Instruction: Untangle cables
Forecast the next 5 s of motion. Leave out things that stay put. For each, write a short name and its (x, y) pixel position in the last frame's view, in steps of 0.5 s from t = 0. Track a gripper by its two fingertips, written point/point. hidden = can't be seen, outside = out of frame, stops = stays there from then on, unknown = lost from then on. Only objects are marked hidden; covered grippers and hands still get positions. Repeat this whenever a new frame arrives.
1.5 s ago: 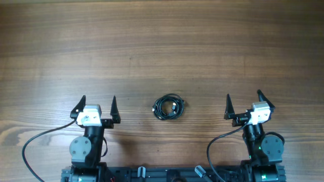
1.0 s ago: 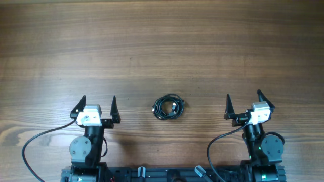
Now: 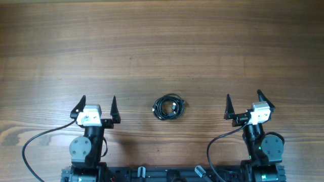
robot's left gripper: (85, 96)/(113, 97) (85, 96)/(113, 97) (116, 97)/(132, 103) (107, 86)/(125, 90) (119, 95)/(141, 84) (149, 105)/(172, 100) (148, 110)/(168, 105) (148, 103)/(160, 101) (149, 106)/(159, 105) (153, 107)/(160, 106) (157, 105)/(158, 105)

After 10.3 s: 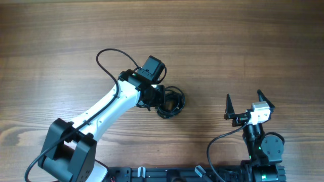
robot's right gripper: (228, 95)/(256, 91) (228, 95)/(256, 91) (224, 96)/(250, 91) (216, 102)/(227, 96) (217, 95)/(237, 92) (195, 95)/(207, 102) (189, 100)/(206, 107) (190, 93)/(206, 102) (190, 93)/(206, 102) (191, 92)/(207, 101) (185, 95)/(199, 101)

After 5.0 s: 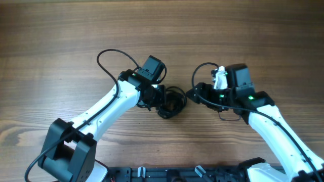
robot's left gripper: (160, 102)/(160, 102) (160, 102)/(160, 102) (160, 102)/(161, 102) (159, 102)/(162, 102) (157, 103)/(165, 102) (151, 103)/(171, 101) (150, 103)/(173, 101) (150, 103)/(173, 101) (150, 103)/(173, 101) (152, 104)/(175, 102) (153, 101)/(175, 98)
robot's right gripper: (186, 95)/(200, 100) (177, 100)/(186, 103) (180, 100)/(183, 101) (181, 101)/(181, 101) (181, 101)/(181, 101) (181, 101)/(181, 101) (181, 101)/(181, 101) (181, 101)/(181, 101) (181, 101)/(181, 101) (181, 101)/(181, 101) (179, 98)/(180, 98)

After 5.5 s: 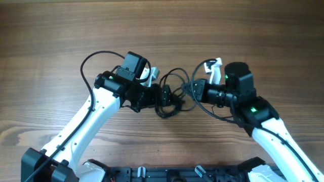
black cable bundle: (173, 97) (174, 98) (174, 100) (174, 101) (174, 101) (173, 102) stops
robot's right gripper: (182, 86)/(182, 86) (181, 81)/(181, 81) (180, 83)/(180, 83) (182, 88)/(182, 88) (185, 91)/(185, 92) (184, 96)/(184, 96) stops

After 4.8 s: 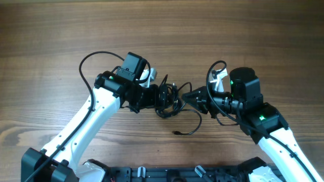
robot's left gripper: (149, 105)/(172, 102) (149, 105)/(172, 102) (149, 105)/(171, 102) (143, 103)/(166, 99) (141, 103)/(165, 98) (141, 103)/(165, 98) (141, 103)/(164, 98) (139, 102)/(163, 97) (133, 100)/(156, 95) (143, 96)/(146, 96) (148, 84)/(148, 84)
robot's right gripper: (183, 97)/(183, 97) (183, 97)/(183, 97) (183, 97)/(183, 97) (183, 97)/(183, 97) (182, 97)/(182, 97) (182, 97)/(182, 97) (180, 99)/(180, 100) (176, 99)/(176, 99) (172, 98)/(172, 98) (172, 99)/(172, 99) (174, 99)/(174, 100)

